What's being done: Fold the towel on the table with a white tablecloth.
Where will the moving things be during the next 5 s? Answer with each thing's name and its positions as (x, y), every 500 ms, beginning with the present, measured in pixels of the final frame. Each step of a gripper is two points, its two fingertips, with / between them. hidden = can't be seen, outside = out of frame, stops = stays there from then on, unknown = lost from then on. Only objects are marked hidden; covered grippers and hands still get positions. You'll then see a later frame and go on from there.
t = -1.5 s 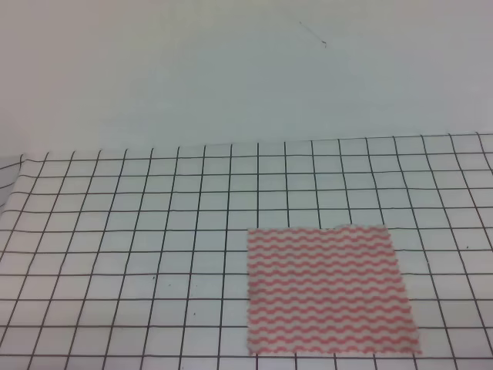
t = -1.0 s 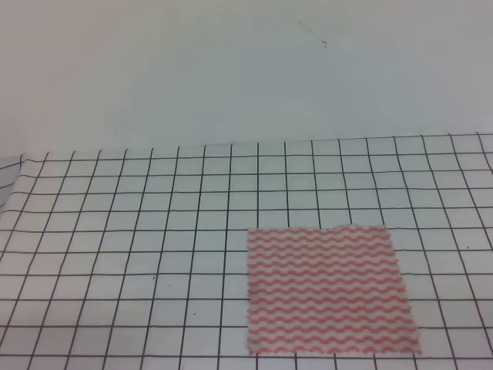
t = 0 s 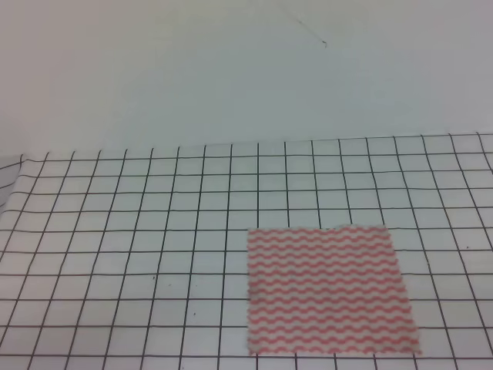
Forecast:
left gripper: outside outside (55, 318)/(40, 304) (83, 320)/(74, 305) (111, 321)/(106, 304) (132, 314)/(130, 297) (137, 313)/(135, 295) (140, 319)/(138, 300) (141, 320)/(139, 301) (140, 322)/(139, 304) (139, 331)/(137, 312)
right gripper: outside outside outside outside (462, 337)/(459, 319) (443, 335)/(438, 318) (417, 346)/(413, 315) (403, 345)/(400, 311) (387, 327)/(388, 297) (377, 299)/(377, 279) (385, 299)/(382, 282)

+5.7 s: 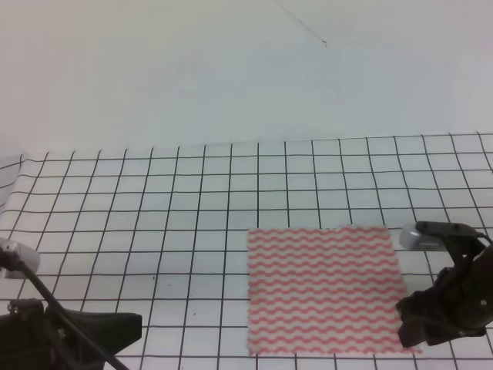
pink wavy-striped towel: (327, 291) (323, 287) (318, 284) (316, 272) (316, 257) (317, 248) stops
left gripper: (141, 335)/(140, 316) (141, 335)/(141, 316) (141, 335)/(141, 316) (140, 335)/(140, 316) (139, 337)/(139, 318) (136, 341)/(136, 325) (134, 339)/(135, 322) (131, 316)/(131, 300) (146, 256)/(145, 242) (158, 238)/(157, 224) (169, 230)/(169, 217)
right gripper: (402, 345)/(397, 306) (397, 343)/(391, 305) (390, 336)/(385, 299) (383, 299)/(377, 268) (378, 259)/(371, 233) (379, 235)/(372, 214) (378, 233)/(373, 212) (358, 223)/(353, 210) (366, 239)/(352, 223) (341, 242)/(327, 228) (307, 242)/(297, 232)

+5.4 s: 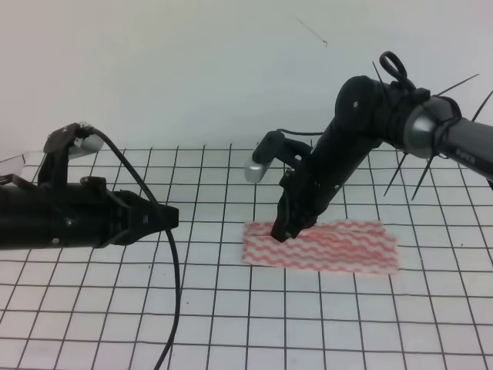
pink wavy-striped towel: (320, 247) (320, 247) (320, 247) (326, 243) (334, 239) stops
right gripper: (280, 241)/(272, 234) (275, 267)/(266, 262) (314, 244)/(304, 237) (334, 260)/(324, 253) (342, 252)/(331, 245) (361, 240)/(350, 231) (360, 239)/(349, 230) (371, 233)/(360, 226) (372, 231)/(360, 224) (377, 225)/(365, 219) (348, 222)/(338, 216)

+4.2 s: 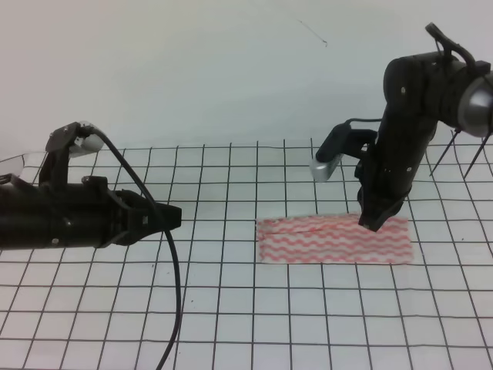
right gripper: (373, 230)/(360, 224) (380, 222)/(369, 216) (327, 223)/(317, 216) (302, 249)/(292, 243) (285, 238)/(274, 233) (293, 230)/(276, 225) (299, 236)/(279, 230) (294, 238)/(274, 231) (290, 232)/(269, 224) (288, 232)/(268, 222) (286, 238)/(269, 230)

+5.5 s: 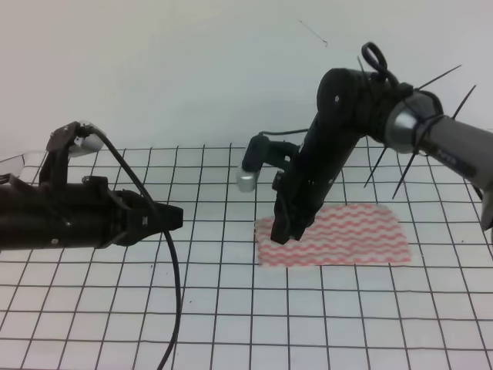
left gripper: (183, 224)/(183, 210) (182, 224)/(182, 209) (182, 224)/(182, 209) (182, 224)/(182, 209) (192, 233)/(194, 218) (216, 237)/(219, 223) (244, 240)/(247, 227) (261, 267)/(267, 256) (277, 293)/(287, 285) (267, 305)/(277, 297) (287, 255)/(296, 246)
right gripper: (283, 244)/(271, 238) (283, 248)/(272, 243) (284, 253)/(273, 248) (285, 257)/(274, 253) (311, 192)/(301, 184) outside outside outside outside outside outside

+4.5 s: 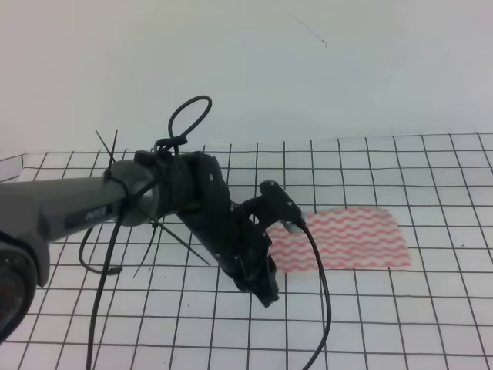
left gripper: (267, 305)/(277, 297) (287, 255)/(296, 246) (284, 267)/(294, 259) (283, 272)/(293, 264) (283, 274)/(293, 266) (283, 275)/(293, 267) (282, 279)/(292, 271) (280, 260)/(290, 251) (262, 201)/(272, 179) (238, 163)/(246, 124) (236, 165)/(244, 130)
right gripper: outside outside outside outside outside (360, 234)/(352, 224) (368, 231)/(359, 217) (380, 206)/(372, 192) (398, 205)/(394, 193) (407, 256)/(408, 238) (402, 254)/(411, 225)

